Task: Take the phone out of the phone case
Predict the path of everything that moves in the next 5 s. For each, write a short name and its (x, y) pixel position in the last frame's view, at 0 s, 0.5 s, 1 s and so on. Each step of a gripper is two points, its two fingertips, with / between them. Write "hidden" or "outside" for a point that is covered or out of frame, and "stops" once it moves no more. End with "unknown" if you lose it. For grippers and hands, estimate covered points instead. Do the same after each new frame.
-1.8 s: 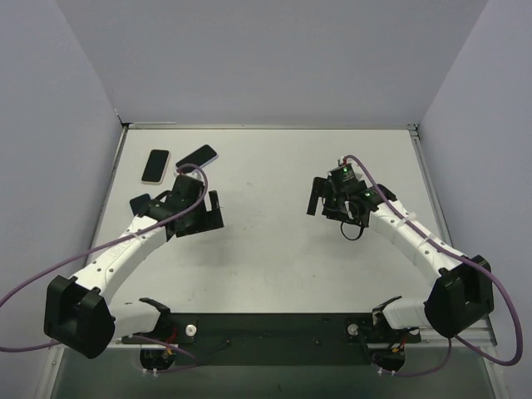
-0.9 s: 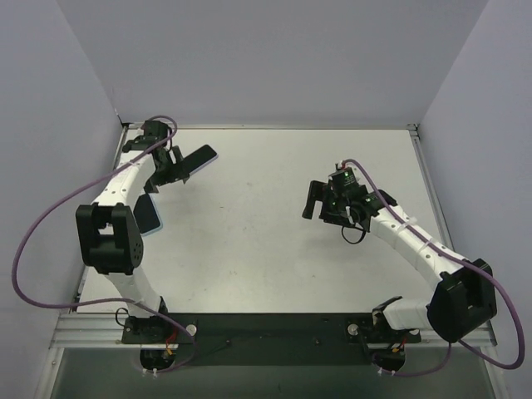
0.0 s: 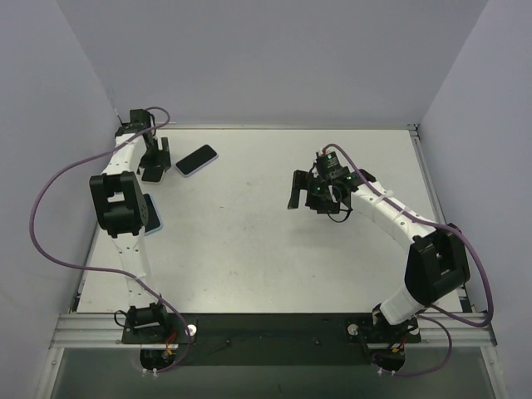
light blue phone: (155, 166) (155, 166) (155, 166) (167, 175) (197, 198) (227, 220) (246, 233) (254, 237) (263, 217) (264, 207) (263, 202)
beige phone case: (155, 166) (155, 166) (155, 166) (167, 175) (197, 198) (228, 221) (246, 234) (254, 238) (263, 218) (264, 207) (263, 203)
robot's left gripper: (139, 174)/(164, 171) (139, 181)/(163, 180) (143, 174)/(165, 173) (146, 176)/(166, 173) (164, 200)/(184, 191) (211, 229)/(233, 224) (236, 243)/(257, 239) (243, 244)/(263, 240) (240, 232)/(262, 229) (234, 214)/(246, 202) (245, 220)/(250, 206)
robot's right gripper: (289, 207)/(317, 212) (288, 209)/(316, 214) (287, 211)/(315, 216) (285, 208)/(313, 213) (288, 213)/(315, 219) (287, 215)/(312, 223) (271, 212)/(287, 228) (258, 224)/(262, 229) (264, 211)/(266, 213) (269, 194)/(269, 196) (266, 193)/(266, 196)

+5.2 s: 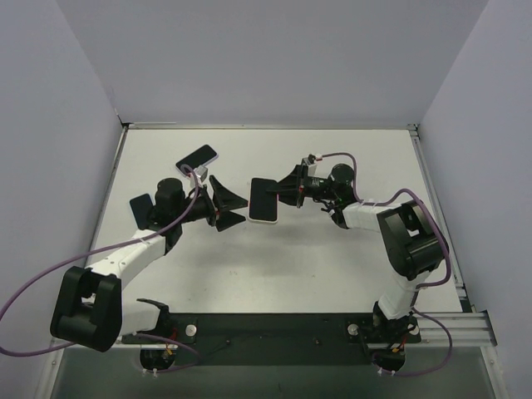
light blue phone: (263, 200) (262, 203) (257, 208) (256, 210) (256, 207) (247, 195) (248, 182) (248, 179) (247, 170) (243, 152) (239, 133)
beige phone case: (263, 201) (262, 204) (257, 209) (256, 210) (256, 207) (247, 195) (248, 183) (248, 180) (247, 170) (243, 152) (239, 133)
robot's left gripper: (245, 217)/(249, 202) (237, 203)/(239, 189) (258, 211)/(260, 202) (260, 208)/(261, 201) (260, 206)/(261, 204) (250, 191)/(250, 189) (250, 179)/(250, 177) (250, 176)/(250, 174) (250, 171)/(250, 170) (246, 147)/(245, 145) (241, 127)/(240, 125)
robot's right gripper: (266, 191)/(266, 193) (266, 194)/(266, 197) (258, 199)/(258, 201) (259, 197)/(259, 199) (260, 194)/(260, 198) (286, 180)/(297, 192) (271, 198)/(278, 206) (265, 191)/(267, 195) (265, 187)/(265, 189) (263, 161)/(262, 164) (262, 140)/(260, 143)

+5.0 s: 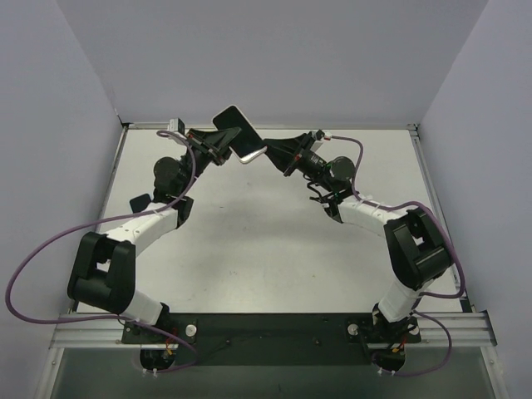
light blue phone: (239, 134) (235, 119) (232, 118) (231, 134) (230, 153) (232, 169) (234, 173) (233, 170) (223, 138) (217, 116) (215, 108)
beige phone case: (239, 134) (235, 119) (232, 118) (231, 134) (230, 153) (232, 169) (234, 173) (233, 170) (223, 138) (217, 116) (215, 108)
robot's left gripper: (241, 129)/(240, 128) (237, 114)/(236, 112) (234, 113)/(233, 111) (235, 127)/(234, 125) (226, 145)/(225, 143) (234, 165)/(234, 162) (236, 169)/(236, 167) (235, 166)/(235, 164) (226, 132)/(224, 131) (219, 112)/(218, 110) (218, 102)/(215, 101)
robot's right gripper: (262, 142)/(260, 145) (261, 128)/(258, 131) (259, 127)/(255, 130) (272, 148)/(259, 173) (273, 166)/(279, 182) (270, 189)/(289, 195) (255, 188)/(265, 195) (253, 184)/(253, 185) (246, 145)/(245, 148) (244, 123)/(241, 127) (244, 112)/(240, 115)

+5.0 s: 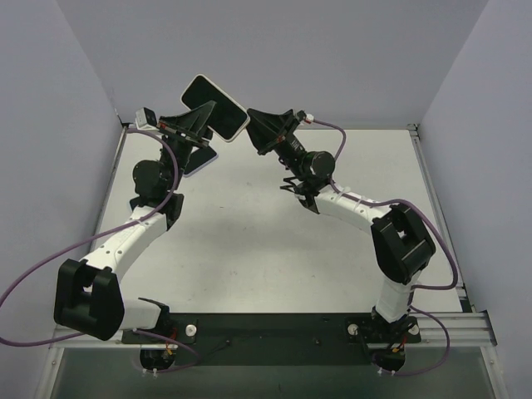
light blue phone: (215, 108) (220, 117) (227, 157) (253, 194) (257, 205) (259, 206) (260, 203) (261, 195) (261, 177) (259, 157) (261, 150)
beige phone case: (215, 108) (221, 117) (228, 157) (253, 194) (257, 205) (259, 206) (260, 203) (261, 195) (261, 177) (259, 157) (261, 150)
robot's left gripper: (218, 103)/(215, 101) (220, 106)/(216, 105) (231, 146)/(229, 145) (260, 199)/(260, 198) (262, 205)/(262, 204) (263, 203)/(263, 202) (265, 199)/(265, 197) (267, 195)/(267, 193) (265, 167)/(264, 167) (264, 151)/(263, 151) (267, 146)/(266, 146)
robot's right gripper: (244, 112)/(240, 115) (213, 156)/(213, 158) (273, 165)/(269, 177) (292, 147)/(293, 160) (270, 173)/(271, 179) (268, 174)/(268, 177) (269, 173)/(268, 177) (272, 169)/(271, 172) (270, 135)/(267, 138) (268, 114)/(264, 118) (270, 107)/(264, 111)

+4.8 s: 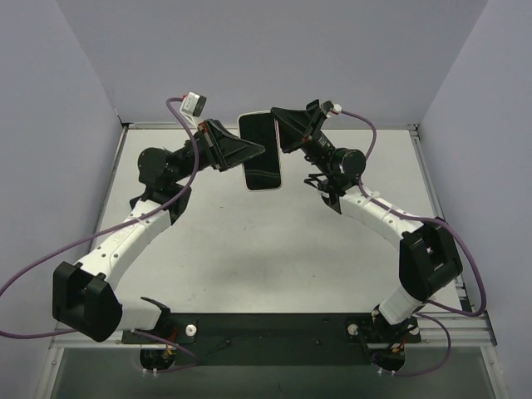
light blue phone: (260, 151) (261, 150) (264, 153) (266, 161) (265, 168) (261, 177) (261, 192) (269, 219) (286, 238) (305, 250) (300, 253)
beige phone case: (260, 151) (261, 150) (264, 153) (266, 161) (265, 168) (262, 177) (261, 193) (270, 220) (288, 239) (309, 250) (307, 253)
robot's left gripper: (266, 147)/(265, 147) (267, 145)/(266, 145) (268, 147)/(267, 148) (272, 159)/(272, 159) (271, 163)/(270, 163) (268, 172)/(267, 172) (266, 189)/(265, 188) (275, 217)/(276, 208) (267, 213)/(276, 207) (257, 226)/(273, 219) (256, 232)/(272, 224)
robot's right gripper: (269, 109)/(264, 113) (270, 107)/(264, 110) (271, 111)/(266, 114) (278, 129)/(274, 132) (274, 142)/(274, 144) (268, 162)/(269, 164) (266, 181)/(266, 182) (277, 219)/(279, 220) (299, 231)/(302, 233) (311, 239)/(314, 239) (303, 249)/(307, 250)

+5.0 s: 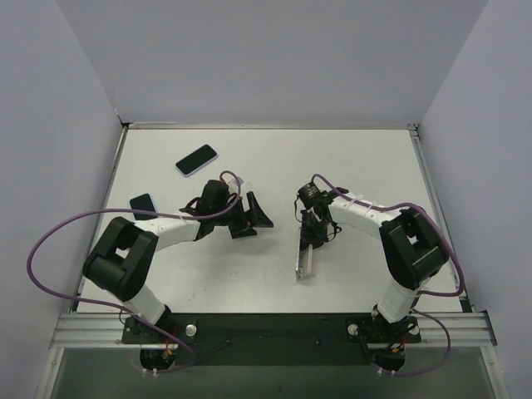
light blue phone: (300, 253) (299, 253) (298, 253) (295, 252) (290, 243) (278, 230) (276, 223) (277, 218) (272, 196) (255, 192) (244, 195)
beige phone case: (307, 253) (306, 253) (306, 253) (306, 253) (310, 251) (328, 205) (370, 167) (361, 180) stops
robot's left gripper: (256, 232)/(273, 224) (274, 244)/(290, 238) (284, 259)/(300, 257) (292, 256)/(300, 256) (289, 250)/(290, 250) (274, 230)/(275, 230) (274, 228)/(275, 228) (276, 222)/(277, 222) (280, 195)/(281, 195) (247, 194)/(248, 194) (216, 192)/(235, 183)
robot's right gripper: (303, 249)/(307, 250) (302, 249)/(306, 250) (302, 249)/(306, 250) (302, 249)/(304, 250) (308, 246)/(311, 247) (326, 201)/(328, 203) (376, 162)/(377, 164) (368, 170)/(374, 185) (378, 188)/(394, 213) (352, 208)/(372, 230) (350, 207)/(370, 229)

